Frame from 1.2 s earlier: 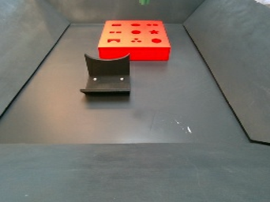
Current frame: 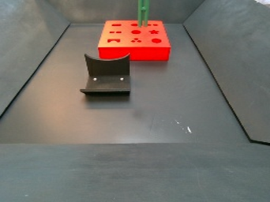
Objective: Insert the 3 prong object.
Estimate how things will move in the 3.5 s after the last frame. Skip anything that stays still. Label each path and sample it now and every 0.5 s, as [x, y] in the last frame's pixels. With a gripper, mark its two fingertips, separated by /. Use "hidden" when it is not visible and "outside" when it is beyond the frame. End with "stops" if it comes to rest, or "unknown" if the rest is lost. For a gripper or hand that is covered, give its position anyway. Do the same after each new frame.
green three-prong peg: [144, 3] [140, 6] [137, 9] [135, 12] [135, 16] [136, 19] [136, 20] [135, 25]
robot gripper: outside outside outside outside outside [130, 2]/[142, 4] [130, 8]/[142, 9] [129, 18]/[141, 20]

